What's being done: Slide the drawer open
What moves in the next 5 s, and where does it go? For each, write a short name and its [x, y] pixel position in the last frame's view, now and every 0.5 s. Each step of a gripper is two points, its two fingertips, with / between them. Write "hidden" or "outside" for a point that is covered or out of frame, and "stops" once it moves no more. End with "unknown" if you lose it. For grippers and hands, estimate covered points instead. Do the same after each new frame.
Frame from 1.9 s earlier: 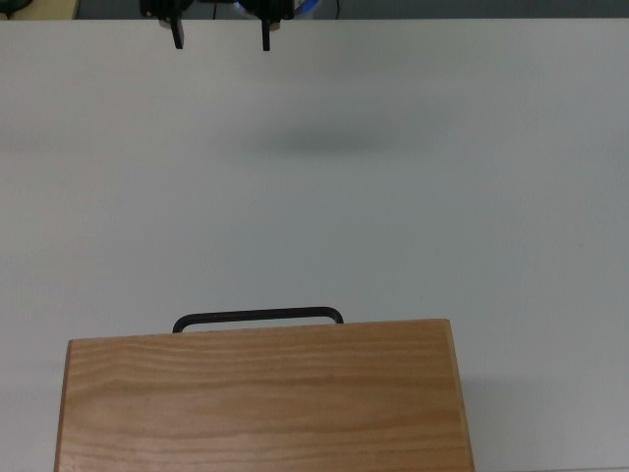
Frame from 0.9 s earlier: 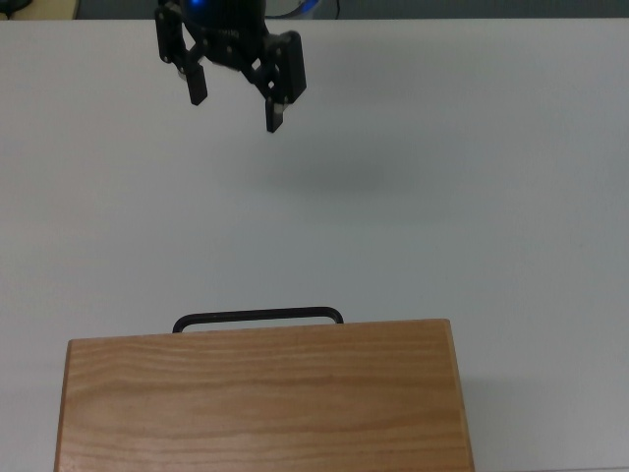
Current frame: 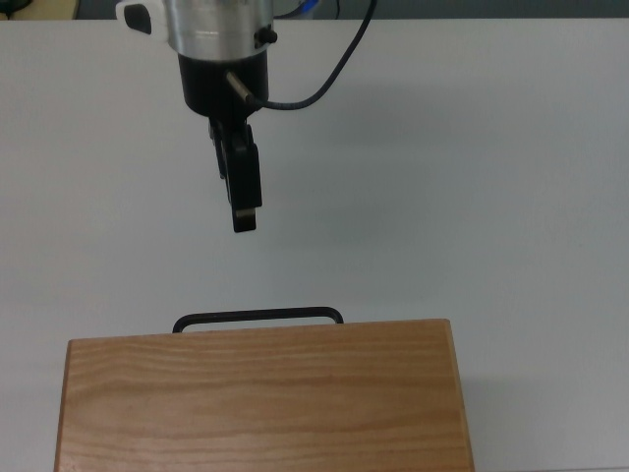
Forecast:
wooden drawer with black handle: [264, 461] [264, 461] [264, 461] [264, 458] [264, 447] [263, 415] [262, 354] [261, 306] [261, 261] [260, 242] [259, 231]
gripper: [225, 176]/[237, 225] [237, 242]/[250, 289] [239, 278]/[251, 320] [254, 302]/[262, 329] [259, 312]/[262, 321] [257, 283]/[260, 291] [256, 236]/[259, 243] [256, 192]/[259, 199] [258, 152]/[260, 159] [256, 130]/[259, 137] [256, 120]/[260, 129]

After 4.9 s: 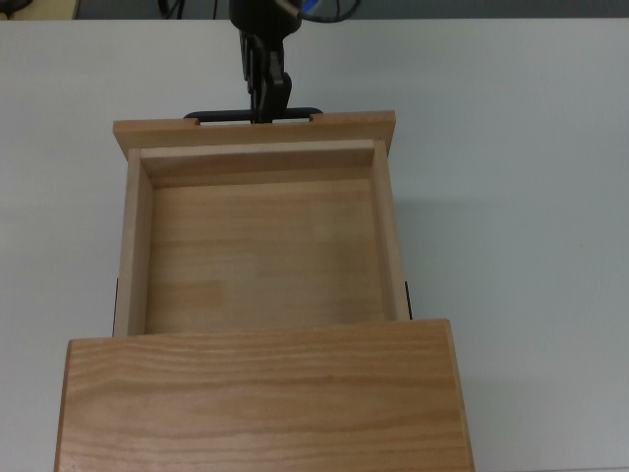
gripper: [255, 124]/[258, 131] [252, 102]/[270, 127] [247, 79]/[296, 111] [235, 53]/[305, 63] [227, 34]/[298, 32] [226, 36]/[296, 33] stops

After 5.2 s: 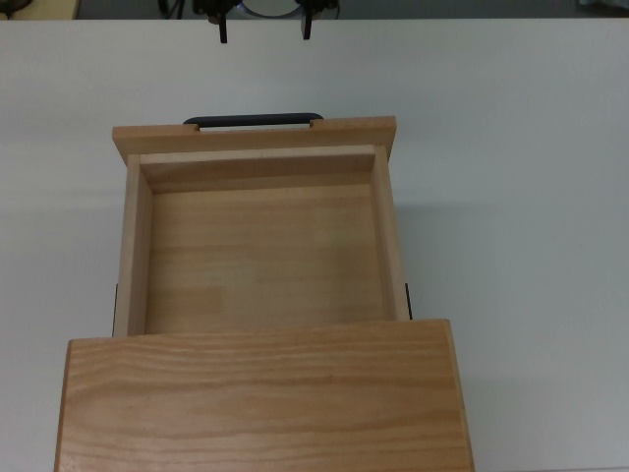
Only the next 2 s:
gripper: [222, 37]/[298, 35] [222, 33]/[297, 31] [222, 32]/[297, 32] [234, 31]/[309, 32] [235, 31]/[310, 32]

